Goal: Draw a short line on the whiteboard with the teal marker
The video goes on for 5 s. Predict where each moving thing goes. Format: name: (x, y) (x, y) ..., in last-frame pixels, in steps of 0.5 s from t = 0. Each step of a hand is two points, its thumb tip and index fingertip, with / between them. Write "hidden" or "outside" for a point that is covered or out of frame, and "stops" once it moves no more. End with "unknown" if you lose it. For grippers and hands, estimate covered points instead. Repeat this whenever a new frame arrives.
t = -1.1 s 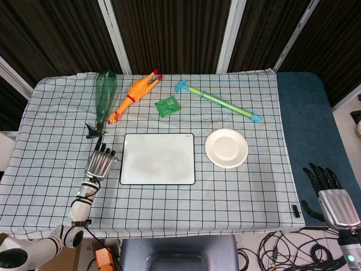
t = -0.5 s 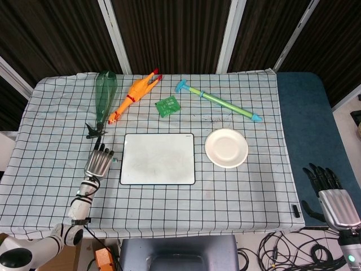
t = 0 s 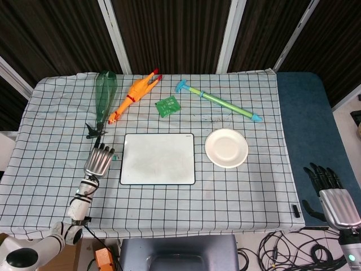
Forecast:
teal marker: (105, 158) (127, 163) (157, 169) (164, 169) (162, 168) (155, 167) (149, 165) (122, 158) (87, 152) (88, 158) (88, 158)
left robot hand: (110, 159)/(113, 150) (131, 166)/(133, 157) (161, 173)/(162, 164) (169, 173)/(170, 165) (167, 172)/(167, 164) (160, 170)/(161, 162) (153, 168)/(153, 160) (126, 161)/(126, 152) (92, 154)/(92, 144) (92, 163)/(95, 149) (92, 176)/(95, 150)
right robot hand: (304, 200)/(304, 168) (301, 202)/(302, 169) (302, 207)/(302, 173) (304, 208)/(304, 173) (304, 207)/(304, 173) (305, 206)/(304, 173) (305, 206)/(305, 172) (305, 207)/(305, 172) (303, 208)/(303, 173) (304, 207)/(304, 173) (307, 207)/(307, 172)

